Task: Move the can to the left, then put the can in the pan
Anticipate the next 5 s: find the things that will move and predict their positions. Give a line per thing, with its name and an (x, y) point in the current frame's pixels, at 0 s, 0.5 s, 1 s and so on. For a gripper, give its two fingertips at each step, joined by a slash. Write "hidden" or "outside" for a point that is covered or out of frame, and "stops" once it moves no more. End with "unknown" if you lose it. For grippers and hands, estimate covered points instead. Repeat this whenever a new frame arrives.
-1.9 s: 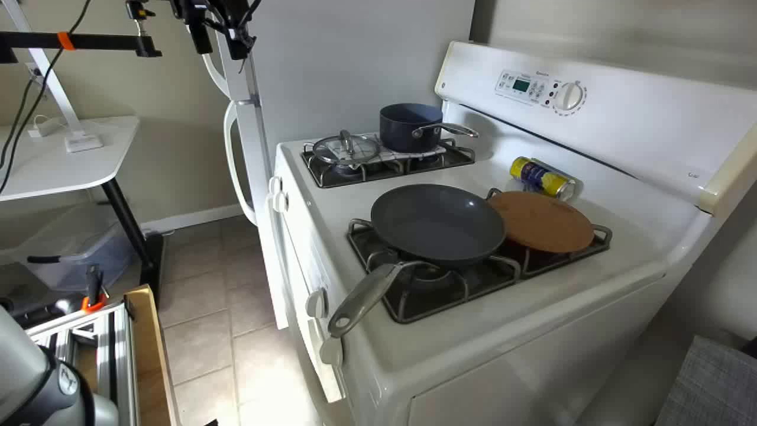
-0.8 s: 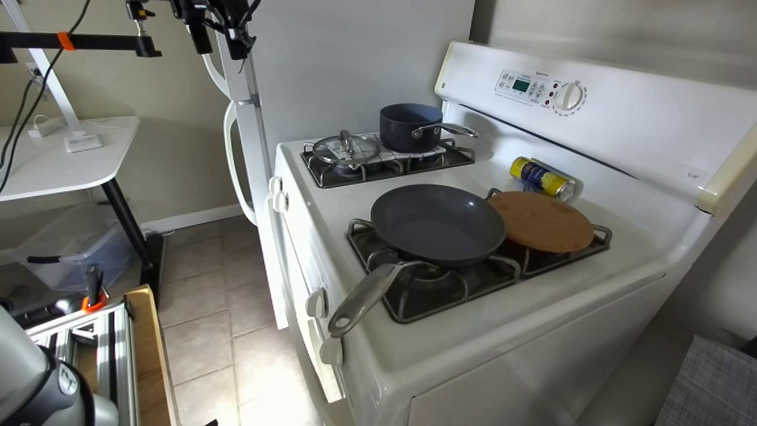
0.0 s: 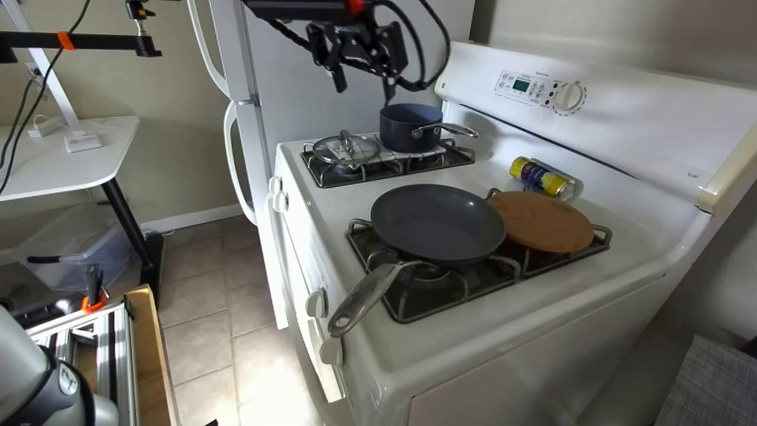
gripper: (389, 98)/(344, 92) (460, 114)/(409, 115) (469, 120)/(422, 119) (517, 130)/(476, 126) (546, 135)/(507, 129) (524, 162)/(503, 152) (529, 168)/(509, 152) (539, 167)/(514, 151) (569, 155)/(539, 138) (565, 183)/(535, 165) (601, 206)/(564, 186)

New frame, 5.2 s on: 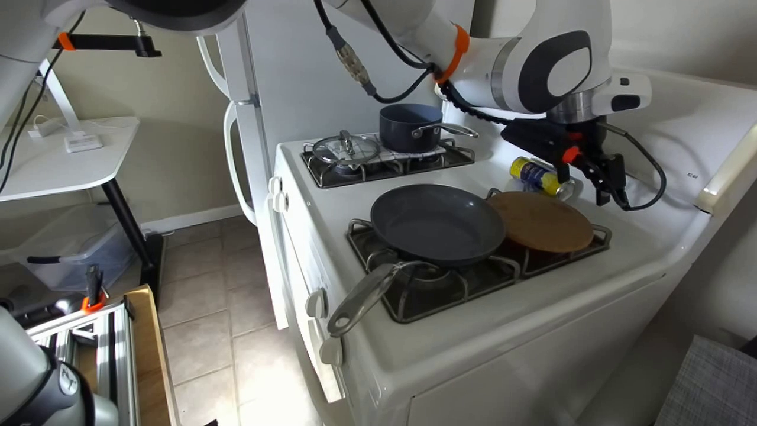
yellow and blue spray can: (542, 179) (541, 178) (537, 177) (530, 172) (520, 167) stops
gripper: (603, 202)/(566, 183) (606, 209)/(566, 192) (610, 208)/(570, 192) (596, 199)/(559, 184) (587, 193)/(551, 178) (579, 189)/(545, 174) (577, 190)/(542, 176) (582, 178)/(544, 165) (543, 157)/(511, 145) (531, 153)/(501, 140) (527, 153)/(498, 141)

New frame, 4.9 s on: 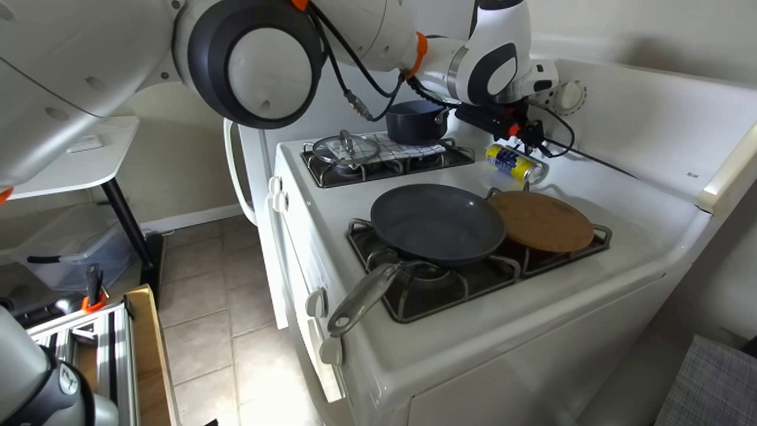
yellow and blue spray can: (515, 164) (514, 164) (510, 164) (512, 163) (516, 164) (515, 164) (515, 164) (513, 164) (503, 164) stops
gripper: (528, 153)/(499, 141) (526, 154)/(497, 142) (521, 158)/(489, 147) (565, 142)/(525, 129) (537, 147)/(504, 133) (533, 148)/(500, 136) (529, 153)/(498, 141) (536, 155)/(506, 142) (525, 160)/(495, 147) (510, 180)/(480, 166) (521, 171)/(488, 161)

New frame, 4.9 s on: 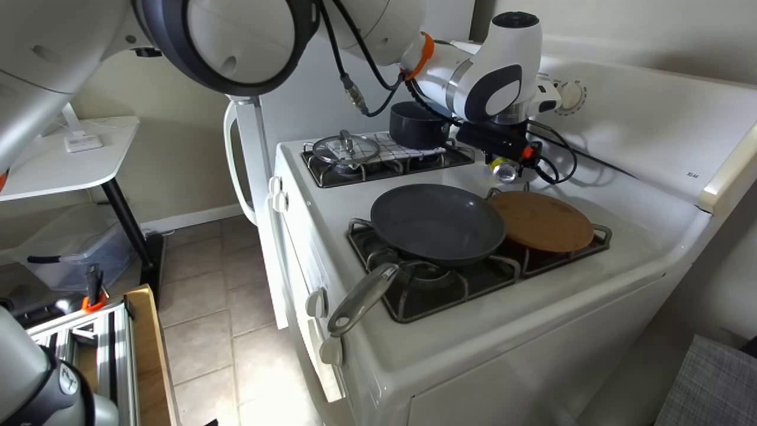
yellow and blue spray can: (500, 163) (499, 163) (500, 163) (511, 153) (522, 148) (515, 141) (502, 132) (498, 135) (506, 147) (487, 131) (450, 91)
gripper: (520, 175)/(490, 164) (509, 174)/(477, 166) (512, 180)/(489, 174) (521, 171)/(496, 164) (529, 164)/(502, 159) (547, 177)/(517, 170) (526, 158)/(497, 149) (510, 154)/(481, 144) (519, 161)/(488, 156) (498, 142)/(469, 139) (459, 100)/(433, 99)

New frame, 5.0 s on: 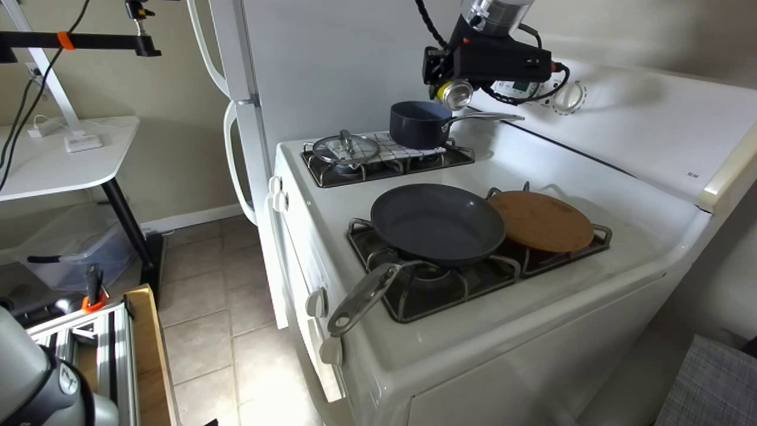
yellow and blue spray can: (450, 91) (432, 84) (418, 83) (411, 102) (423, 147) (434, 181) (425, 198) (410, 211) (406, 218) stops
gripper: (459, 100)/(433, 99) (429, 83)/(404, 83) (423, 89)/(398, 90) (423, 114)/(395, 116) (439, 168)/(404, 166) (460, 210)/(423, 203) (446, 224)/(411, 214) (429, 238)/(396, 227) stops

